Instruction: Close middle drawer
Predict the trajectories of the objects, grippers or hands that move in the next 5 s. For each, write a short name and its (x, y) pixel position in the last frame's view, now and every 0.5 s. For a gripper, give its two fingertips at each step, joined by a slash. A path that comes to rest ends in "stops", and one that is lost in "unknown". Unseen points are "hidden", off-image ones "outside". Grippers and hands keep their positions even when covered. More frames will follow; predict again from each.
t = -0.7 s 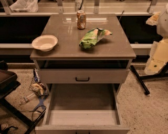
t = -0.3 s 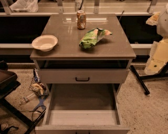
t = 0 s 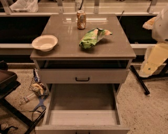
robot gripper: (143, 26)/(141, 76) (130, 54)/(126, 96) (120, 75)/(111, 110) (114, 86)/(105, 120) (113, 89)/(103, 124) (115, 99)/(107, 123) (119, 114)/(115, 126) (123, 128)/(123, 130) (126, 133)/(126, 133) (122, 133)/(123, 133) (116, 133)/(116, 133)

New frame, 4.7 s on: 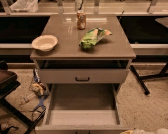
gray drawer with black handle: (82, 111) (83, 110) (83, 109) (83, 107) (82, 104) (83, 101) (83, 98) (83, 96) (83, 93) (83, 90) (83, 88)
robot gripper: (120, 133)/(120, 133) (114, 133)/(114, 133) (108, 133)/(108, 133) (103, 132)/(103, 133) (98, 128)/(98, 130) (95, 126)/(95, 128) (92, 122)/(92, 124) (90, 120)/(90, 122) (89, 116)/(90, 118) (88, 111)/(89, 112) (88, 106)/(89, 107)

